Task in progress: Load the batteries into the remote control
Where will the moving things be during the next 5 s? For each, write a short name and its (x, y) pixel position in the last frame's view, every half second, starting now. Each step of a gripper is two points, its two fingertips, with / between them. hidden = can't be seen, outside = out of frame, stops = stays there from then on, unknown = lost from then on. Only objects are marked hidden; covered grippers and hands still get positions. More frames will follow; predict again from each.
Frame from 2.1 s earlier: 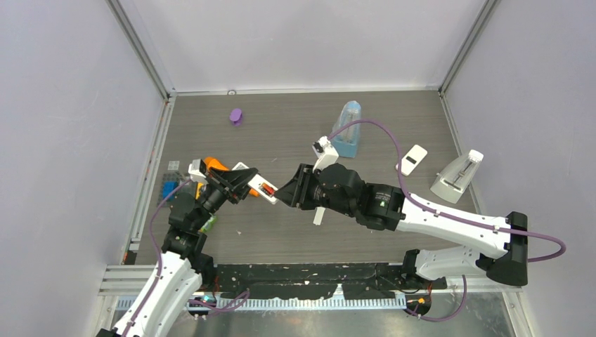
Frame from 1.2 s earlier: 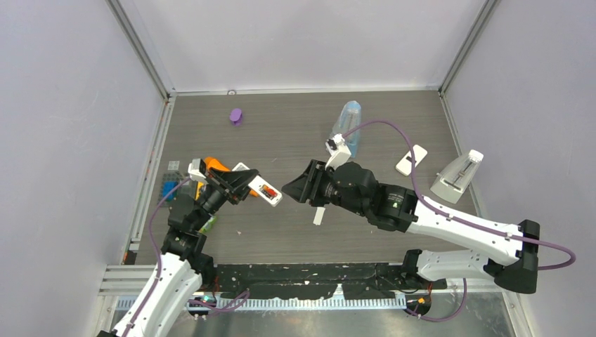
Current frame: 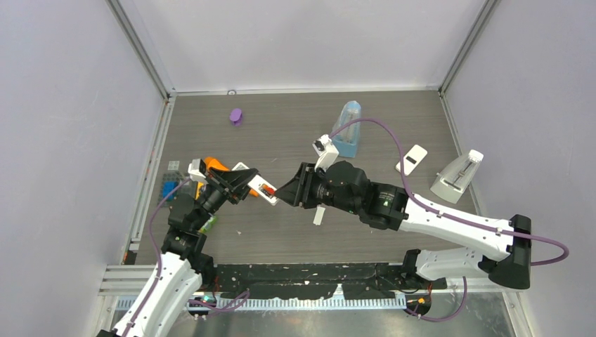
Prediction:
white remote control with battery compartment: (256, 183) (256, 183) (256, 183) (255, 182) (256, 182) (258, 187) (260, 189) (260, 192) (259, 198) (265, 202) (276, 208)
robot's left gripper: (259, 172)/(257, 169) (257, 172)/(256, 169) (256, 171)/(254, 168) (256, 169)/(255, 167) (257, 167)/(257, 166) (264, 172)/(264, 173) (265, 174)/(266, 175) (263, 177)/(263, 177) (257, 182)/(258, 181) (266, 194)/(267, 192) (276, 197)/(278, 195)
robot's right gripper: (276, 193)/(283, 193) (274, 193)/(282, 193) (274, 193)/(281, 193) (276, 193)/(287, 195) (290, 190)/(308, 190) (272, 210)/(285, 201) (274, 206)/(279, 202) (282, 203)/(298, 195) (317, 203)/(338, 204) (313, 208)/(333, 211) (320, 206)/(333, 210)

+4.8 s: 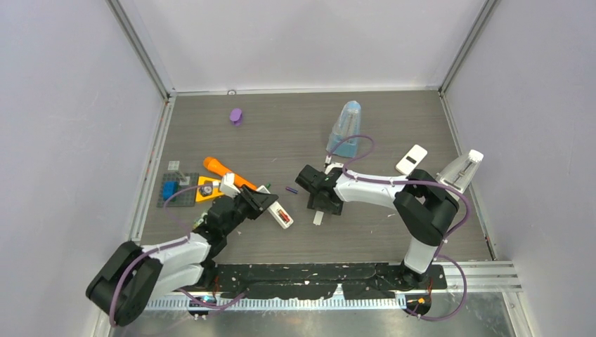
robot's left gripper: (274, 197)/(276, 195) (278, 199)/(280, 196) (270, 206)/(278, 198) (261, 214)/(270, 199) (249, 224)/(258, 207) (247, 224)/(257, 208) (246, 222)/(257, 207) (247, 221)/(259, 206) stops

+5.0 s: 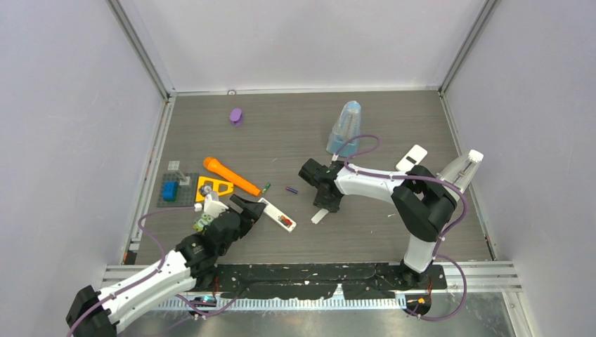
small white battery cover: (319, 216) (319, 216) (324, 213) (305, 204) (304, 205) (304, 205) (304, 205) (304, 205) (304, 205) (307, 205) (310, 206)
robot's left gripper: (251, 217)/(263, 204) (269, 210)/(284, 202) (281, 204)/(295, 200) (290, 207)/(304, 204) (270, 197)/(282, 193) (254, 201)/(266, 195) (254, 203)/(267, 196) (254, 203)/(267, 196) (254, 203)/(267, 197) (255, 204)/(268, 197) (266, 207)/(279, 202)
robot's right gripper: (324, 207)/(331, 210) (324, 207)/(331, 210) (328, 205)/(335, 206) (324, 201)/(332, 203) (302, 201)/(317, 197) (295, 198)/(309, 191) (296, 197)/(307, 193) (298, 197)/(308, 193) (297, 198)/(310, 194) (300, 197)/(307, 195) (306, 192)/(313, 191)

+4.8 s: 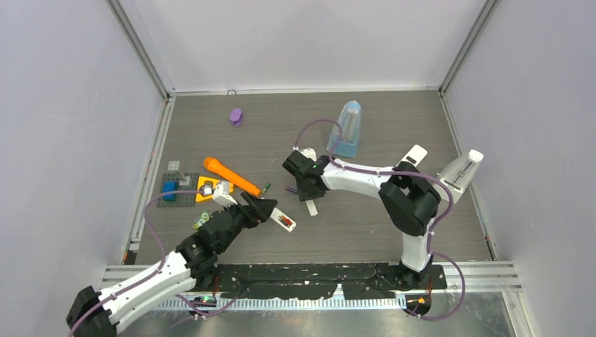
small white battery cover: (311, 207) (306, 203) (300, 210) (299, 208) (298, 199) (299, 186) (305, 183) (308, 185) (308, 189) (311, 199) (288, 223)
robot's left gripper: (262, 205)/(275, 200) (277, 209)/(291, 206) (292, 208)/(304, 207) (299, 209)/(301, 209) (302, 201)/(302, 201) (295, 185)/(295, 185) (304, 180)/(304, 180) (307, 180)/(308, 181) (292, 165)/(309, 194) (262, 175)/(287, 185) (259, 209)/(276, 200)
robot's right gripper: (306, 198)/(313, 196) (301, 193)/(308, 193) (294, 199)/(301, 201) (293, 198)/(300, 200) (293, 187)/(312, 194) (311, 177)/(322, 188) (311, 176)/(318, 186) (310, 181)/(313, 185) (313, 186)/(314, 187) (317, 201)/(318, 202) (292, 229)/(293, 229)

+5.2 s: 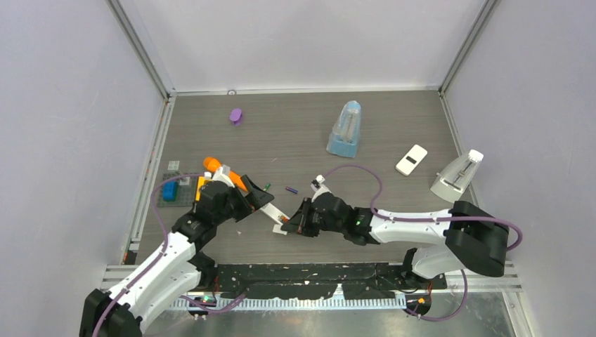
small white battery cover: (281, 230) (287, 239) (300, 227) (292, 226) (291, 221) stops
robot's left gripper: (255, 207)/(272, 196) (251, 206)/(269, 195) (253, 208)/(271, 197) (252, 208)/(270, 198) (248, 210)/(268, 201) (247, 212)/(268, 203) (249, 211)/(269, 202) (250, 210)/(269, 202) (250, 210)/(269, 202) (251, 211)/(267, 204) (254, 211)/(264, 207)
robot's right gripper: (283, 228)/(284, 228) (288, 237)/(288, 237) (299, 226)/(300, 226) (291, 219)/(292, 220) (288, 212)/(289, 212) (290, 213)/(291, 213) (291, 214)/(293, 214) (292, 215)/(298, 217) stops

